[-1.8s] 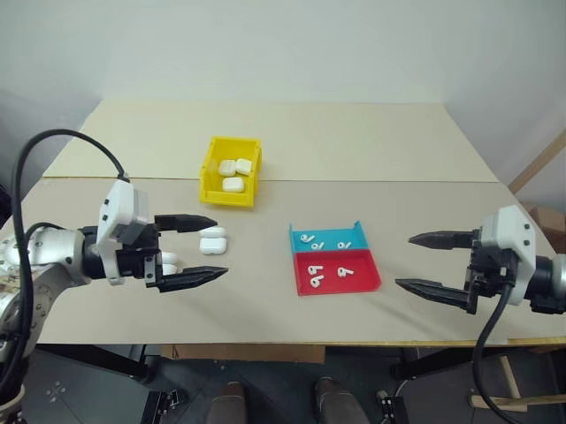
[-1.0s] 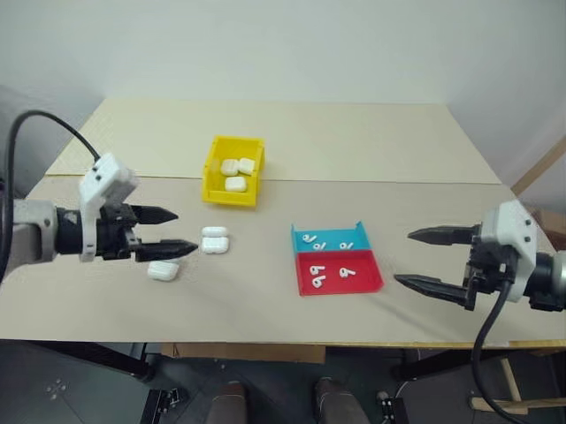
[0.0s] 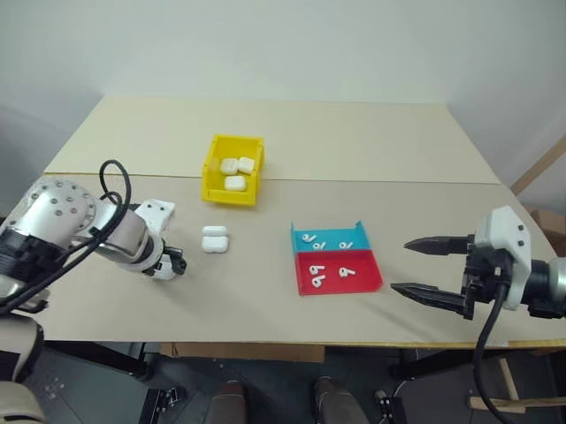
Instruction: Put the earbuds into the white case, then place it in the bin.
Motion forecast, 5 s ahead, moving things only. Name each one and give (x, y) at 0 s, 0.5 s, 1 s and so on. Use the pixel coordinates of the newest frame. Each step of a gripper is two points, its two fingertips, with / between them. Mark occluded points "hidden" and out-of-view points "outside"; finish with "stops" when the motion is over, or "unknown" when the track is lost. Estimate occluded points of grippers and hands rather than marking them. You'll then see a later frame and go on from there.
white earbud case: (164, 265) (167, 264) (172, 253) (189, 208) (230, 189) (258, 230) (259, 235) (260, 240) (260, 244) (260, 249) (258, 250)
left gripper: (150, 262)/(183, 269) (154, 263)/(184, 268) (159, 253)/(186, 259) (182, 208)/(204, 221) (231, 186)/(247, 213) (258, 220)/(271, 260) (259, 225)/(275, 263) (260, 230)/(276, 268) (260, 234)/(275, 272) (261, 239)/(275, 276) (258, 240)/(272, 277)
right gripper: (403, 246)/(390, 285) (410, 246)/(396, 285) (414, 244)/(399, 284) (409, 240)/(395, 279) (393, 235)/(381, 275) (372, 234)/(363, 271) (350, 247)/(345, 274) (342, 259)/(339, 283) (342, 263)/(340, 283) (341, 267)/(340, 282) (340, 263)/(339, 273)

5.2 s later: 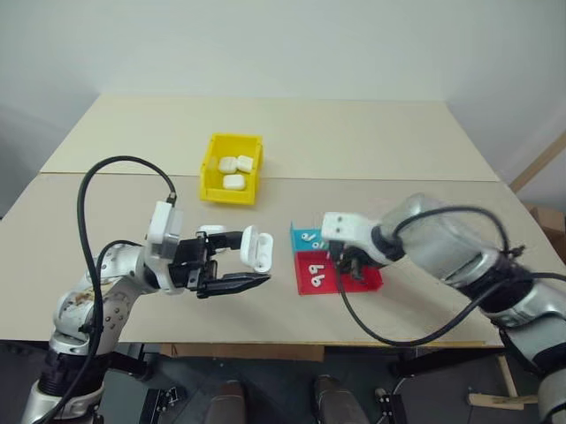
white earbud case: (256, 250) (257, 234) (264, 230) (286, 227) (284, 248) (284, 258) (287, 245) (289, 242) (290, 241) (287, 235) (282, 232)
white earbud: (341, 263) (317, 193) (274, 200) (294, 195) (299, 209) (297, 225) (294, 227) (295, 227) (297, 228) (294, 225) (290, 223)
left gripper: (257, 239)/(271, 276) (258, 224)/(272, 261) (265, 222)/(279, 256) (287, 220)/(299, 254) (285, 239)/(296, 276) (285, 246)/(296, 284) (288, 234)/(299, 271) (290, 232)/(301, 269) (291, 232)/(303, 268) (287, 227)/(300, 262) (283, 223)/(296, 259)
right gripper: (339, 261)/(339, 268) (314, 189)/(310, 196) (270, 194)/(265, 203) (289, 189)/(285, 199) (295, 204)/(291, 214) (294, 220)/(289, 231) (290, 220)/(286, 232) (292, 220)/(287, 233) (296, 220)/(291, 235) (328, 214)/(323, 237) (343, 211)/(340, 238)

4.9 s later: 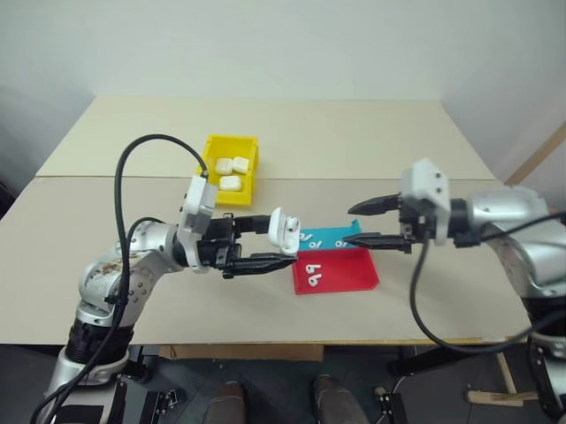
white earbud case: (284, 232) (277, 232) (271, 232) (266, 234) (266, 233) (264, 235) (264, 235) (263, 236) (258, 236) (259, 232) (274, 220)
white earbud: (292, 223) (284, 223) (279, 223) (273, 226) (273, 224) (270, 227) (270, 227) (270, 228) (265, 228) (266, 224) (280, 211)
white earbud: (343, 244) (343, 244) (340, 243) (339, 243) (339, 243) (336, 241) (334, 240) (333, 240) (333, 240) (331, 234) (326, 213)
left gripper: (285, 223)/(297, 259) (277, 223)/(291, 257) (272, 224)/(286, 257) (266, 226)/(281, 259) (267, 226)/(282, 258) (264, 228)/(280, 260) (264, 228)/(280, 260) (263, 229)/(279, 261) (258, 229)/(274, 261) (260, 225)/(275, 257) (274, 212)/(290, 247)
right gripper: (348, 211)/(342, 238) (325, 210)/(330, 234) (328, 216)/(337, 238) (331, 222)/(339, 241) (334, 226)/(342, 243) (331, 228)/(340, 243) (330, 231)/(337, 244) (329, 232)/(335, 244) (329, 234)/(332, 243) (328, 230)/(330, 238) (324, 207)/(322, 217)

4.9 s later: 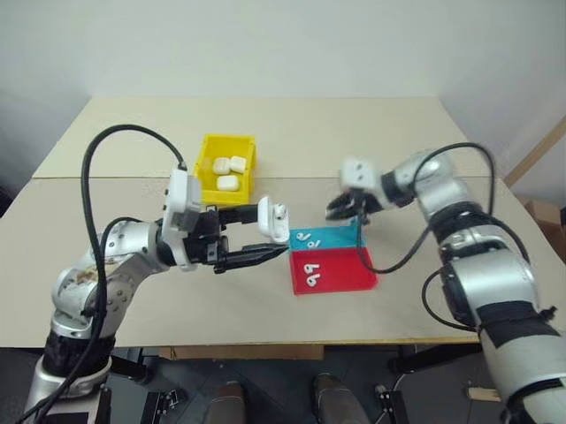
white earbud case: (273, 220) (276, 220) (279, 221) (280, 221) (281, 220) (279, 216) (280, 216) (282, 214) (285, 211) (288, 210) (291, 211)
white earbud: (279, 211) (283, 210) (286, 210) (287, 210) (287, 211) (286, 207) (287, 208) (289, 206) (292, 204) (295, 203) (297, 205)
white earbud: (330, 213) (311, 215) (293, 217) (285, 219) (284, 221) (287, 225) (287, 224) (289, 223) (292, 220) (295, 218) (298, 218)
left gripper: (273, 212)/(289, 246) (276, 213)/(291, 247) (279, 213)/(294, 247) (280, 214)/(294, 247) (281, 213)/(295, 246) (279, 210)/(292, 243) (280, 209)/(293, 242) (282, 208)/(295, 240) (285, 205)/(298, 238) (288, 204)/(301, 235) (291, 205)/(304, 236)
right gripper: (327, 208)/(325, 217) (310, 206)/(307, 217) (292, 205)/(289, 217) (284, 209)/(280, 223) (283, 213)/(278, 229) (284, 210)/(276, 243) (287, 216)/(282, 247) (317, 193)/(314, 212) (308, 181)/(307, 190) (270, 188)/(271, 193) (283, 195)/(285, 199)

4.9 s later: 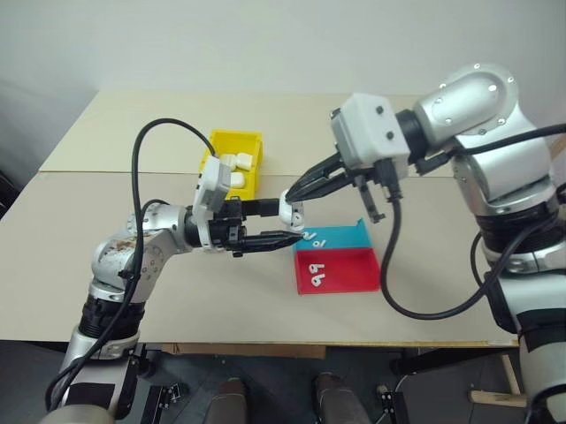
white earbud case: (292, 211) (290, 210) (287, 210) (285, 211) (286, 213) (290, 215) (294, 216) (290, 202) (276, 174) (253, 157) (234, 159)
left gripper: (292, 206)/(304, 236) (290, 203)/(303, 234) (287, 202)/(301, 235) (285, 205)/(298, 237) (285, 206)/(297, 238) (287, 206)/(299, 238) (288, 206)/(301, 238) (285, 193)/(299, 223) (272, 169)/(288, 195) (247, 155)/(267, 169) (224, 150)/(250, 155)
right gripper: (286, 196)/(287, 201) (273, 188)/(275, 193) (259, 190)/(262, 194) (275, 200)/(278, 203) (280, 205)/(283, 209) (275, 206)/(278, 210) (270, 208)/(273, 212) (300, 189)/(302, 193) (342, 185)/(343, 189) (348, 207)/(349, 210) (349, 204)/(351, 208)

